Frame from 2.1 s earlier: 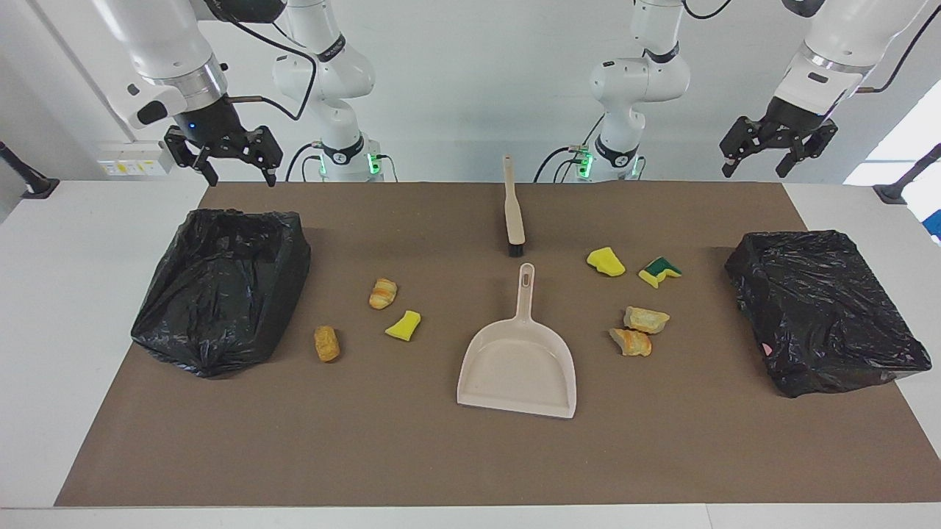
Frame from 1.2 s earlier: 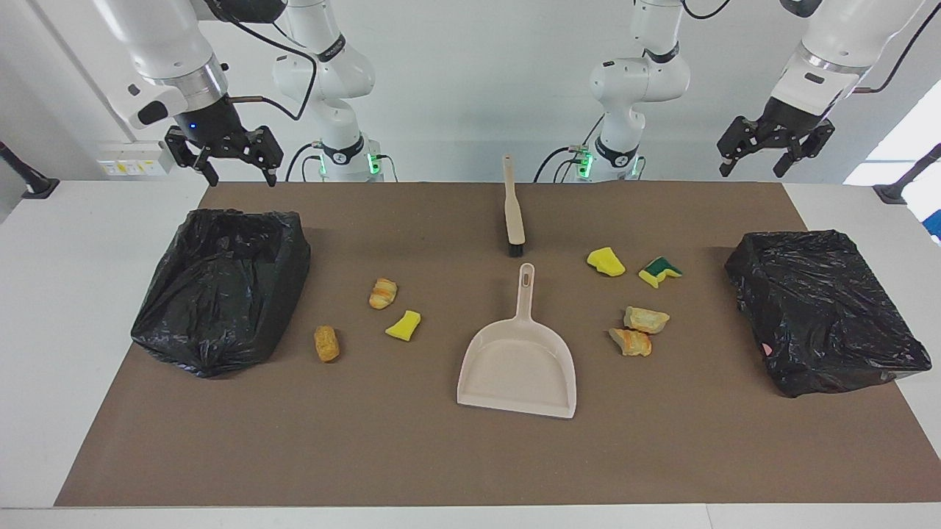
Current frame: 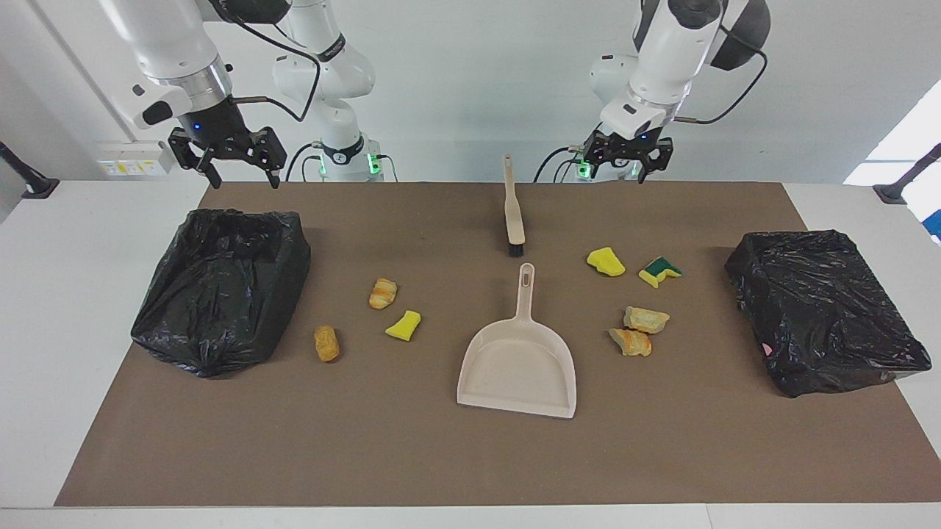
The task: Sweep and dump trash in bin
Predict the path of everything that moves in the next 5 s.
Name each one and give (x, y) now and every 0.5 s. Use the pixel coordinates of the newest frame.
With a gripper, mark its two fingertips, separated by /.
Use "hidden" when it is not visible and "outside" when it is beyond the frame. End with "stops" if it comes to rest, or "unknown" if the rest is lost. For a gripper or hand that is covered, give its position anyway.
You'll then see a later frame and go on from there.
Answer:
beige hand brush with black bristles: (513, 212) (513, 212) (513, 212) (513, 212) (515, 211) (518, 210) (553, 204) (620, 206) (675, 233) (697, 247) (703, 246)
robot's left gripper: (596, 176)/(640, 180) (523, 178)/(562, 182) (492, 184)/(526, 187) (492, 184)/(523, 186) (507, 185)/(516, 185) (510, 184)/(519, 184) (541, 171)/(550, 170) (600, 167)/(611, 166) (657, 195)/(667, 194) (677, 209)/(687, 208) (678, 209)/(688, 208)
robot's right gripper: (221, 185)/(275, 184) (226, 185)/(280, 184) (238, 190)/(292, 188) (286, 231)/(338, 225) (310, 243)/(361, 238) (356, 269)/(405, 265) (383, 278)/(431, 275) (448, 277)/(493, 277) (493, 288)/(536, 291) (510, 298)/(536, 299) (511, 302)/(525, 302)

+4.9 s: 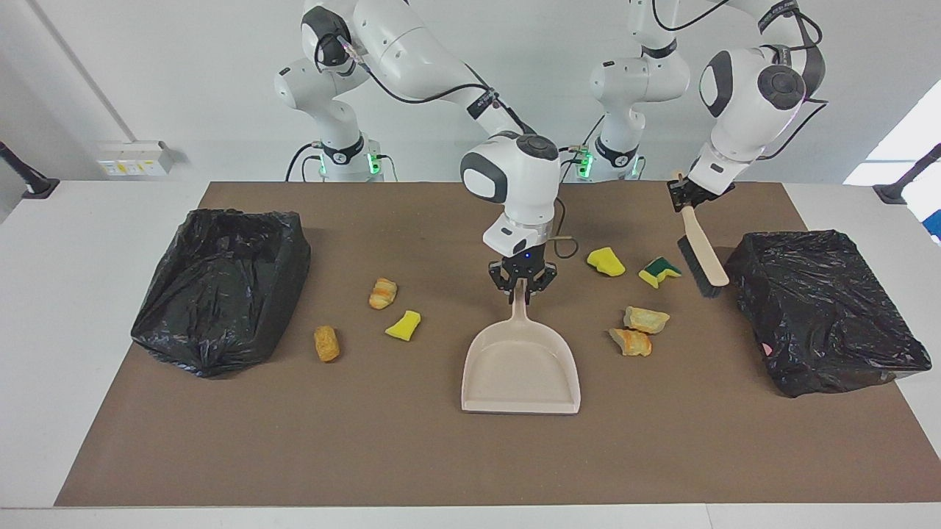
beige dustpan: (520, 357) (519, 349) (500, 332) (481, 292) (474, 289) (478, 292) stops
beige hand brush with black bristles: (701, 247) (707, 244) (703, 240) (693, 242) (670, 249) (629, 259) (608, 257) (621, 237) (590, 237) (564, 249) (550, 273)
yellow sponge piece: (606, 262) (606, 262) (606, 262) (606, 262) (606, 262) (588, 260) (572, 259) (566, 259) (555, 256) (536, 254) (527, 268)
green and yellow sponge piece: (659, 270) (659, 270) (659, 270) (659, 270) (653, 270) (612, 277) (591, 281) (604, 263) (582, 265) (556, 276) (535, 305)
robot's left gripper: (678, 209)/(688, 208) (683, 208)/(693, 207) (678, 208)/(688, 205) (668, 210)/(677, 207) (650, 217)/(659, 215) (617, 229)/(627, 228) (579, 231)/(588, 230) (593, 206)/(602, 202) (563, 210)/(571, 206) (536, 223)/(544, 220) (518, 247)/(526, 244)
robot's right gripper: (513, 301)/(526, 302) (501, 290)/(515, 289) (459, 276)/(472, 270) (432, 253)/(440, 242) (426, 276)/(426, 264) (426, 286)/(426, 274) stops

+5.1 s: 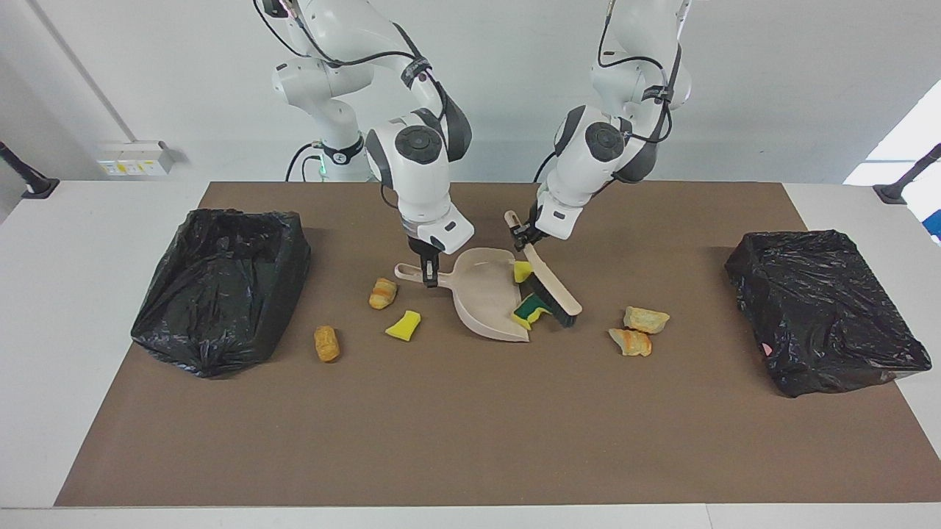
beige hand brush with black bristles: (547, 278) (536, 262) (570, 274) (653, 283) (679, 286) (626, 301) (557, 276) (570, 244) (578, 229) (556, 230) (560, 267)
yellow sponge piece: (525, 270) (529, 247) (529, 247) (529, 247) (529, 247) (529, 247) (529, 247) (529, 247) (529, 247) (529, 247) (525, 255)
green and yellow sponge piece: (531, 310) (518, 307) (529, 314) (529, 314) (529, 314) (529, 314) (509, 312) (506, 312) (504, 309) stops
pale bread piece: (645, 319) (645, 319) (645, 319) (645, 319) (645, 319) (611, 312) (543, 288) (537, 281) (538, 282) stops
orange-striped croissant piece: (631, 342) (631, 342) (631, 342) (631, 342) (631, 342) (603, 338) (532, 313) stops
robot's left gripper: (517, 249)/(526, 246) (522, 227)/(531, 227) (549, 240)/(559, 239) (626, 250)/(636, 247) (642, 266)/(652, 264) (609, 266)/(619, 266) (548, 241)/(558, 241) (559, 207)/(569, 205) (544, 198)/(551, 193) (517, 218)/(523, 212) (522, 253)/(527, 247)

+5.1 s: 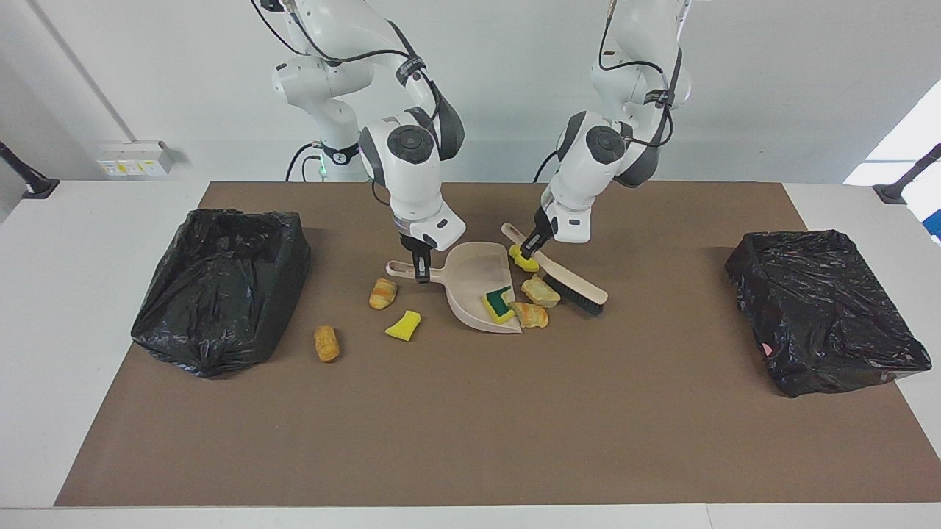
beige dustpan: (473, 285) (473, 285) (473, 285) (473, 285) (473, 285) (473, 285) (473, 285) (473, 285) (476, 287) (465, 288) (440, 286)
beige hand brush with black bristles: (562, 275) (569, 255) (549, 261) (531, 263) (525, 260) (535, 252) (542, 245) (522, 247) (518, 236) (546, 237) (549, 232)
yellow sponge piece: (523, 257) (523, 256) (522, 255) (515, 254) (514, 257) (512, 261) (513, 262) (500, 265) (491, 267) (481, 269) (457, 266)
green and yellow sponge piece: (498, 304) (498, 304) (498, 304) (493, 306) (489, 306) (488, 307) (488, 307) (488, 307) (487, 307) (476, 309) (451, 308)
pale bread piece: (540, 291) (541, 291) (537, 291) (522, 289) (512, 289) (510, 289) (510, 289) (510, 290) (509, 291) (499, 292) (476, 291)
orange-striped croissant piece: (529, 314) (529, 314) (528, 315) (522, 316) (514, 316) (513, 316) (513, 316) (513, 316) (518, 316) (509, 318) (487, 317)
robot's left gripper: (524, 257)/(530, 251) (545, 222)/(554, 220) (535, 230)/(544, 230) (510, 233)/(519, 232) (501, 229)/(511, 229) (532, 207)/(542, 205) (521, 216)/(530, 215) (490, 216)/(499, 215) (503, 199)/(512, 198) (532, 206)/(542, 204) (528, 190)/(538, 189)
robot's right gripper: (424, 281)/(424, 270) (424, 281)/(424, 270) (424, 281)/(424, 270) (424, 281)/(424, 270) (424, 281)/(424, 270) (424, 281)/(424, 270) (424, 281)/(424, 270) (424, 283)/(424, 273) (427, 283)/(427, 272) (422, 284)/(422, 274) (374, 281)/(374, 269)

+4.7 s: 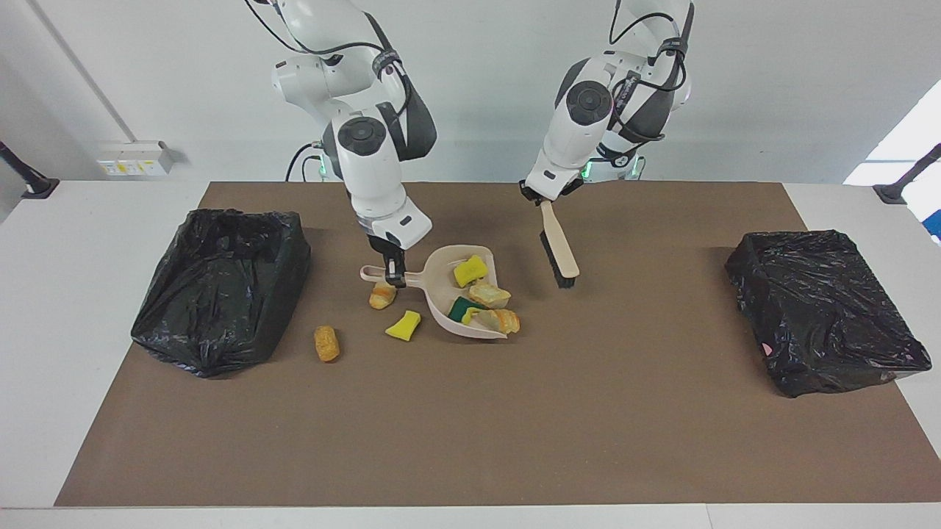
beige dustpan: (454, 289) (424, 284) (333, 283) (288, 270) (209, 249) (168, 237) (174, 233) (171, 230) (172, 228) (196, 229) (261, 247)
beige hand brush with black bristles: (556, 241) (542, 223) (519, 216) stops
yellow sponge piece: (470, 270) (442, 262) (360, 259) (318, 245) (237, 227) (199, 221) (212, 224) (225, 239) stops
green and yellow sponge piece: (466, 310) (434, 306) (337, 307) (293, 293) (205, 271) (161, 260) (176, 265) (179, 266) (216, 293) (235, 298) (235, 298)
pale bread piece: (490, 294) (461, 288) (371, 288) (329, 274) (245, 255) (204, 254) (209, 276) (206, 284) stops
orange-striped croissant piece: (500, 320) (474, 315) (388, 321) (341, 307) (257, 287) (244, 282) stops
robot's left gripper: (537, 203)/(547, 201) (511, 184)/(521, 183) (506, 188)/(515, 187) (504, 187)/(513, 187) (503, 192)/(512, 192) (496, 194)/(525, 193) (499, 205)/(533, 203) (547, 230)/(583, 228) (624, 244)/(660, 244) (678, 225)/(718, 226) (712, 190)/(758, 189)
robot's right gripper: (401, 286)/(401, 274) (338, 281)/(340, 268) (255, 274)/(260, 261) (166, 248)/(172, 236) (103, 226)/(111, 215) (91, 209)/(99, 197) (109, 197)/(119, 185) (105, 180)/(116, 169) (118, 179)/(129, 167) (134, 173)/(145, 162) (213, 192)/(229, 185)

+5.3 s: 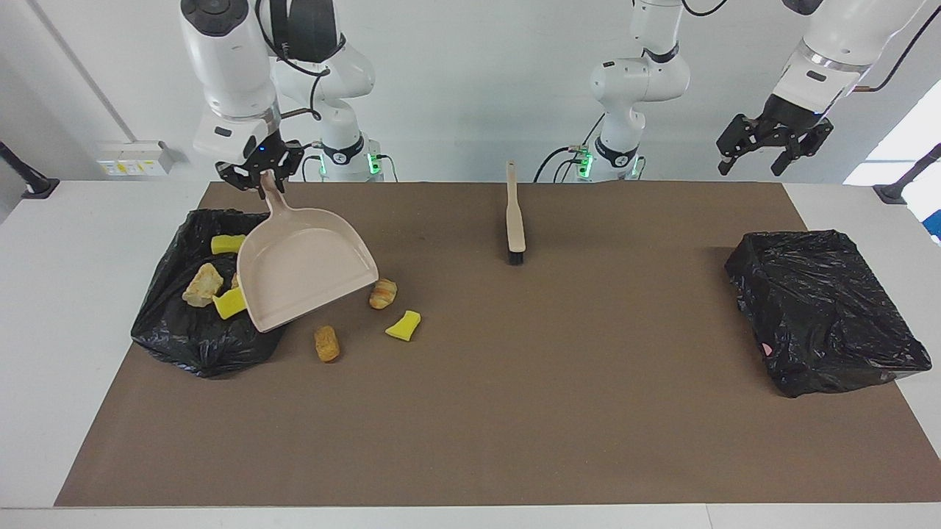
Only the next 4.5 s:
beige dustpan: (300, 259) (359, 292) (427, 320) (508, 352) (523, 368) stops
robot's left gripper: (726, 171)/(775, 172) (724, 181)/(772, 181) (721, 180)/(770, 181) (725, 184)/(774, 184) (724, 184)/(774, 184) (724, 184)/(774, 184) (722, 188)/(772, 189) (639, 252)/(686, 251) (548, 300)/(591, 300) (515, 305)/(557, 305)
robot's right gripper: (264, 195)/(280, 190) (353, 236)/(368, 233) (441, 264)/(456, 263) (506, 294)/(520, 294) (511, 311)/(530, 311) (499, 294)/(542, 294) (498, 235)/(541, 233) (491, 201)/(529, 200) (498, 190)/(532, 190) (504, 192)/(523, 193)

